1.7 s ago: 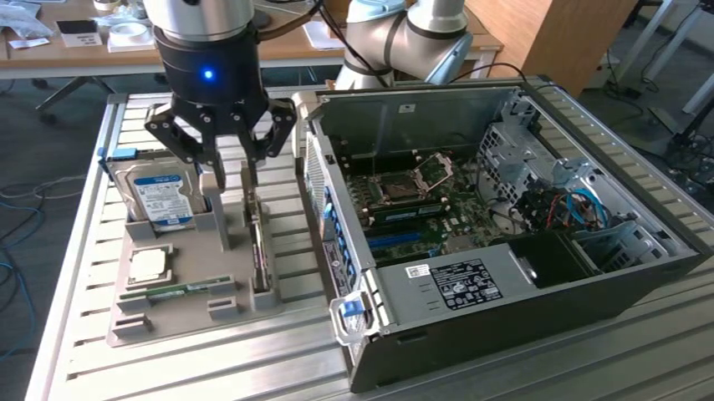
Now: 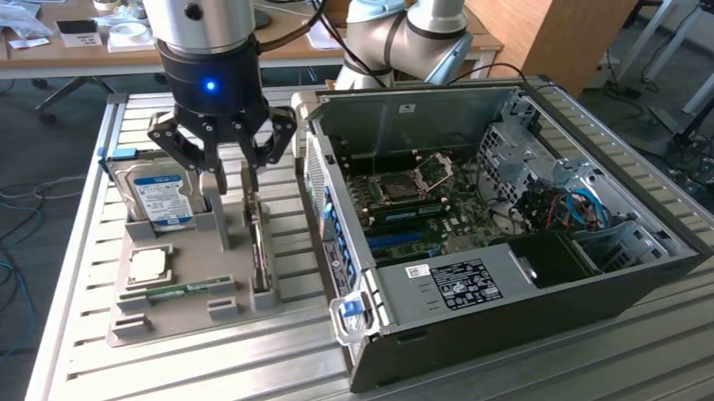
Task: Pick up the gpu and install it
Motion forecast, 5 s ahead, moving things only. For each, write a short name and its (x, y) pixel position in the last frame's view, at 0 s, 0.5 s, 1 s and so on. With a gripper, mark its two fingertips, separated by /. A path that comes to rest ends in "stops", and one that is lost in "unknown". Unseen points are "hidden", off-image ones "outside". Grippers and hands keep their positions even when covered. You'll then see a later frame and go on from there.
gripper: (255, 188)/(226, 191) (255, 189)/(226, 191) (255, 191)/(227, 194) (255, 191)/(227, 194) (255, 194)/(228, 196) (256, 195)/(228, 198) (256, 197)/(228, 199) (256, 197)/(228, 200) (256, 200)/(229, 203) (257, 205)/(230, 207) (257, 207)/(230, 209)

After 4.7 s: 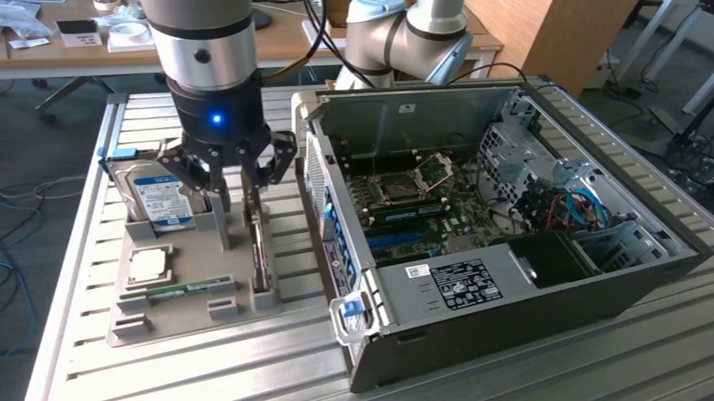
gripper: (257, 206)/(230, 209) (258, 207)/(231, 209) (259, 207)/(232, 209) (259, 210)/(233, 212) (260, 214)/(234, 217) (261, 219)/(235, 222) (262, 221)/(236, 224) (263, 224)/(237, 227) (264, 225)/(239, 228) (268, 226)/(243, 229) (268, 230)/(244, 233)

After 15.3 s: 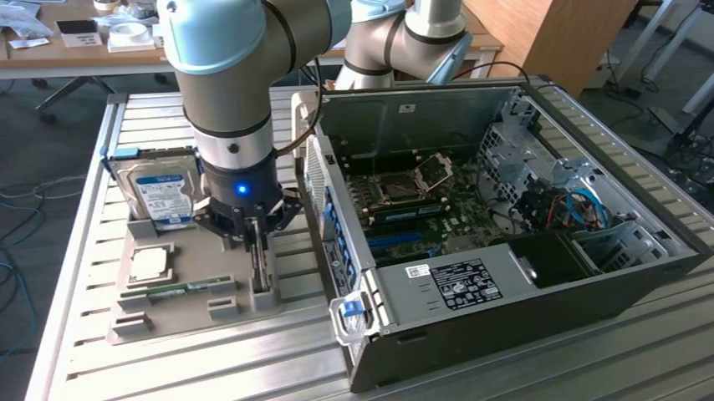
graphics card: (255, 236) (255, 235) (255, 232) (255, 228) (254, 223) (254, 219) (253, 215) (252, 212) (251, 209) (251, 206) (251, 203)
gripper: (264, 246)/(252, 248) (264, 246)/(252, 248) (264, 241)/(251, 243) (263, 234)/(250, 236) (262, 229)/(249, 231) (262, 225)/(248, 226) (261, 221)/(247, 223) (261, 218)/(247, 219) (260, 214)/(246, 216) (260, 211)/(245, 213) (259, 208)/(245, 209)

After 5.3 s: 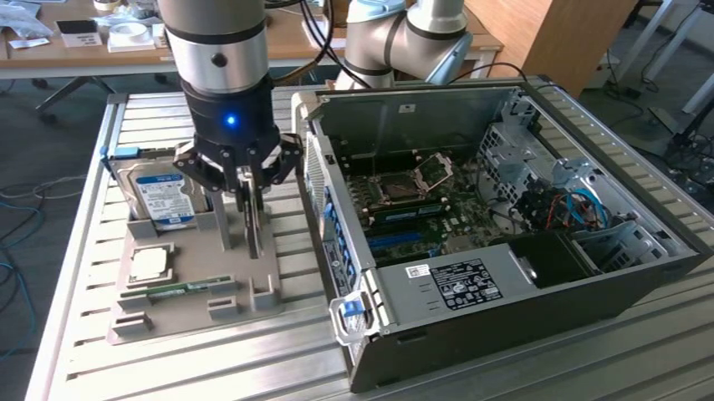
graphics card: (250, 200) (249, 197) (248, 192) (248, 188) (246, 182) (245, 175) (244, 168) (243, 160) (242, 153) (241, 146) (239, 138)
gripper: (259, 205)/(244, 207) (258, 201)/(244, 203) (258, 197)/(243, 199) (257, 192)/(242, 194) (256, 185)/(241, 187) (255, 178)/(240, 180) (254, 170)/(238, 172) (253, 164)/(237, 165) (252, 154)/(235, 156) (251, 145)/(234, 146) (250, 138)/(233, 139)

